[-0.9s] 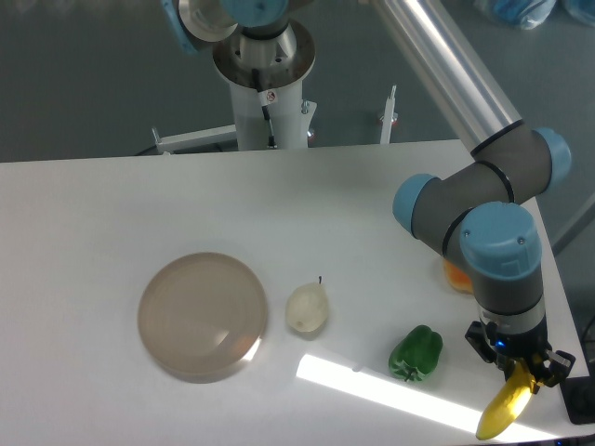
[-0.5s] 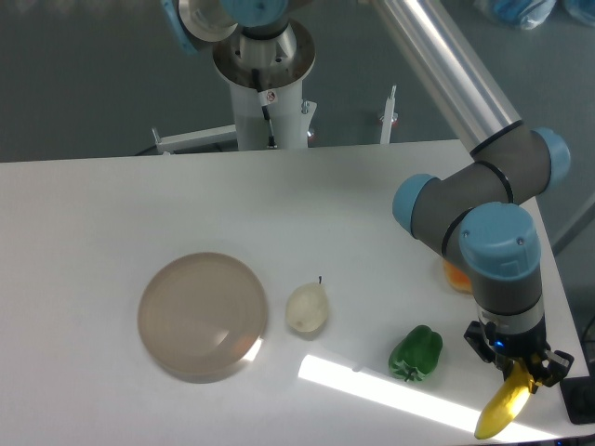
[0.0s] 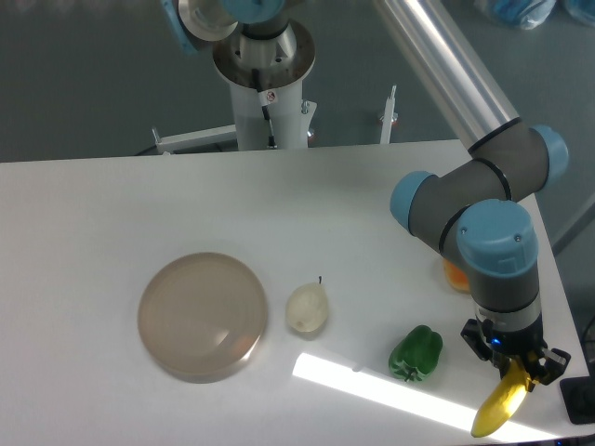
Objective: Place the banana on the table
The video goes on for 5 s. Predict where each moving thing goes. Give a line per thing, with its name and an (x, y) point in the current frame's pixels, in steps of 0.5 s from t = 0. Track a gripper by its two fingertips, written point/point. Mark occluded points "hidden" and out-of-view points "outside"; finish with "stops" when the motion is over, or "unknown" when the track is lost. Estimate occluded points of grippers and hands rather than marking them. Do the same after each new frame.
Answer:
yellow banana: (508, 387) (503, 378) (485, 324) (443, 258) (396, 221) (384, 228) (391, 248) (393, 259) (392, 263) stops
gripper: (530, 384)/(510, 376) (528, 381)/(509, 373) (505, 327)/(486, 319) (461, 263)/(446, 254) (406, 217)/(393, 209) (394, 231)/(380, 226) (404, 250)/(389, 245) (409, 265)/(393, 260) (405, 268)/(387, 262) stops

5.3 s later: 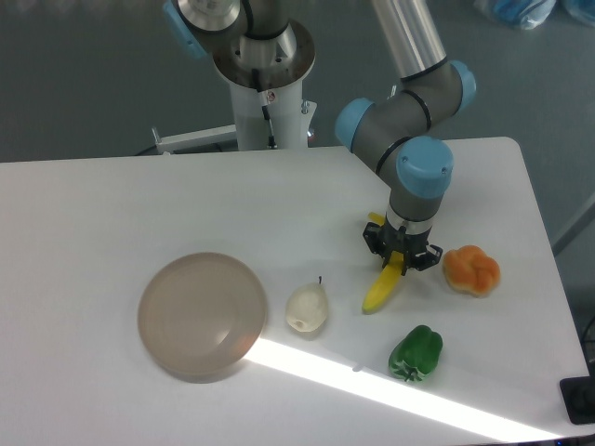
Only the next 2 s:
gripper: (404, 270)/(386, 263) (405, 271)/(384, 263) (435, 278)/(388, 262) (479, 309)/(424, 292) (492, 326)/(434, 308)

